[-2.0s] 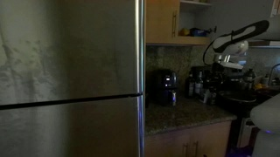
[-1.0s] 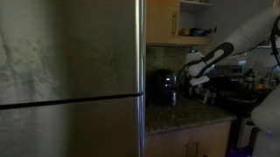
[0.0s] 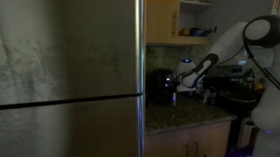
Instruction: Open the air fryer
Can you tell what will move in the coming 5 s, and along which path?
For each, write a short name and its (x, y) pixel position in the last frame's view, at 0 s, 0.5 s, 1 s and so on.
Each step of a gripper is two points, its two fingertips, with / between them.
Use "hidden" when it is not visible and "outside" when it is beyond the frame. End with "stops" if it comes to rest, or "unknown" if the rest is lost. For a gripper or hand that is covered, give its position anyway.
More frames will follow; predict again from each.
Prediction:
gripper: (180, 95)/(171, 96) (178, 94)/(169, 95) (174, 91)/(165, 90) (171, 90)/(162, 89) (171, 90)/(162, 89) (171, 90)/(162, 89) (171, 90)/(163, 89) (169, 90)/(165, 90) (170, 91)/(166, 91) (171, 96)/(167, 96) (178, 98)/(174, 98)

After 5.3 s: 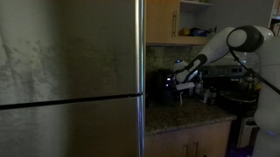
gripper: (183, 98)/(180, 99) (177, 102)/(173, 102) (176, 98)/(171, 98) (184, 92)/(175, 93) (183, 94)/(173, 95) (184, 92)/(175, 93) (179, 95)/(171, 96) (178, 94)/(170, 95) (174, 95)/(166, 96) (185, 88)/(177, 90) (185, 91)/(176, 94)

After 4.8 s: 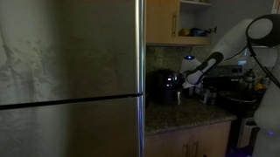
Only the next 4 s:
gripper: (185, 90)/(176, 92) (185, 93)/(176, 95) (180, 94)/(172, 96) (179, 95)/(171, 96) (177, 94)/(169, 95) (181, 90)/(173, 92) (180, 89)/(172, 90) (179, 92)/(171, 93) (185, 86)/(177, 87)

